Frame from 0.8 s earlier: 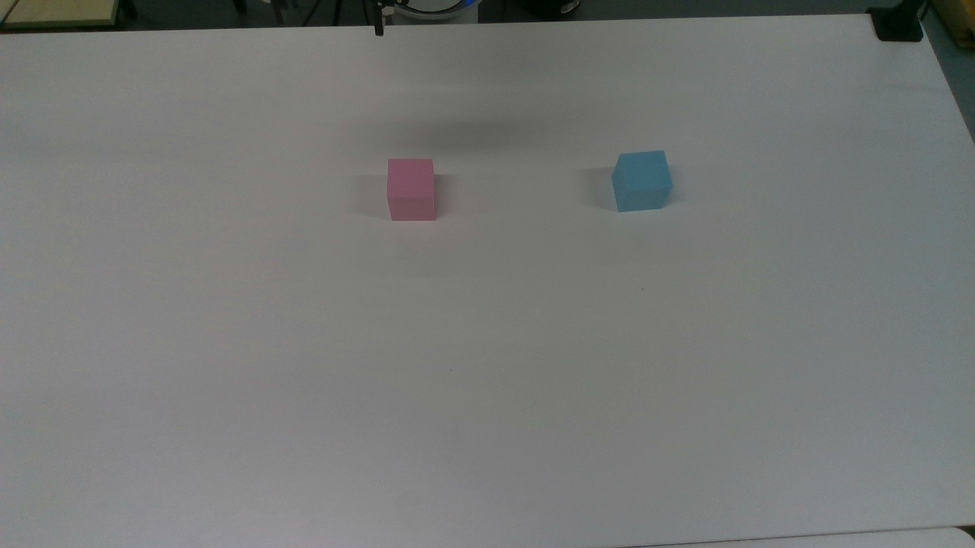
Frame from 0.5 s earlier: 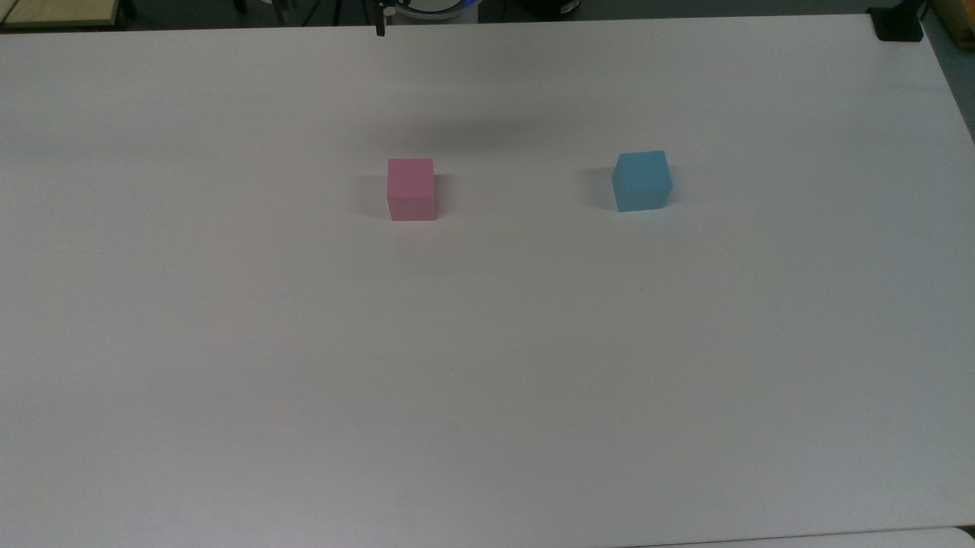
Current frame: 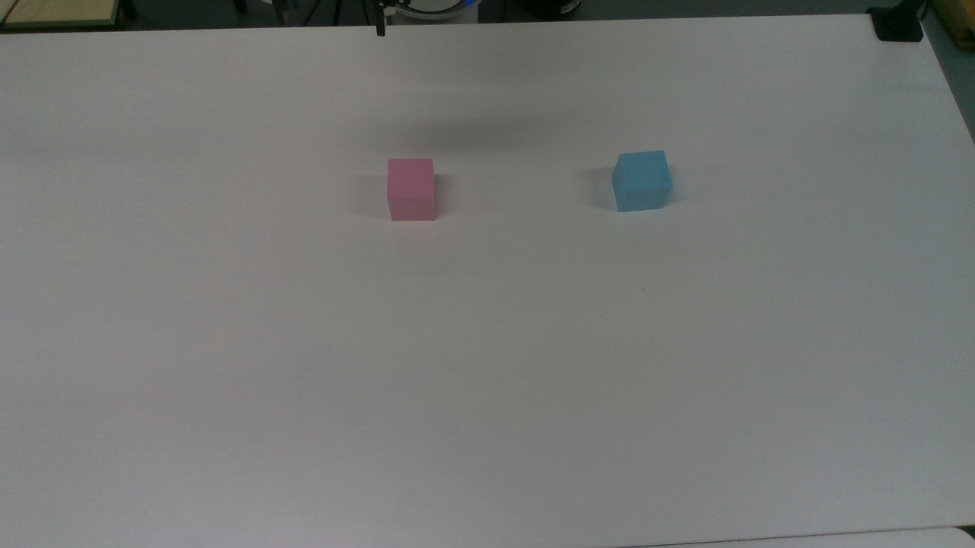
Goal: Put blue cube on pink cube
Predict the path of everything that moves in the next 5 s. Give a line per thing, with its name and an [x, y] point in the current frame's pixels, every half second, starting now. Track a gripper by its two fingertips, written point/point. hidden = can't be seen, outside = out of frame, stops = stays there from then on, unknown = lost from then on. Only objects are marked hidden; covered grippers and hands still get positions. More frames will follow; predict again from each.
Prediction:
blue cube: [643, 181] [643, 181] [643, 181] [643, 181] [643, 181] [643, 181] [643, 181] [645, 180] [649, 170] [654, 137] [647, 78]
black two-finger robot gripper: [282, 24]/[381, 35] [286, 24]/[385, 35] [369, 26]/[467, 30] [529, 20]/[623, 13] [616, 44]/[702, 38] [620, 132]/[693, 127] [613, 169]/[681, 164] [619, 182]/[676, 176] [625, 175]/[679, 165] [630, 142]/[686, 128] [617, 84]/[682, 66]

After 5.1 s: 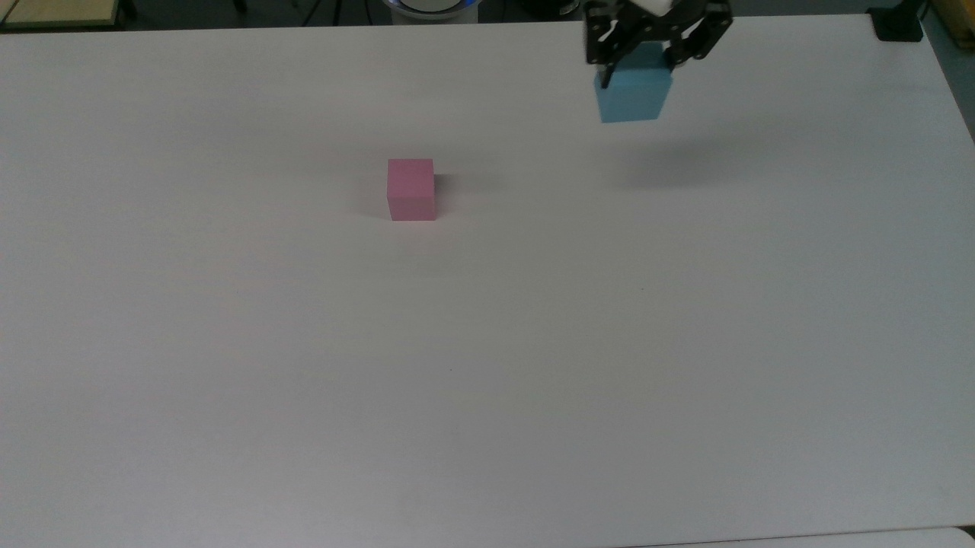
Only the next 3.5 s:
blue cube: [634, 82] [472, 127] [442, 131] [407, 158] [405, 161] [411, 165] stops
black two-finger robot gripper: [603, 87]/[669, 70] [440, 127]/[502, 128] [411, 129]/[471, 134] [381, 157]/[434, 161] [379, 160]/[433, 163] [372, 160]/[441, 163] [370, 138]/[449, 141] [374, 74]/[464, 78]

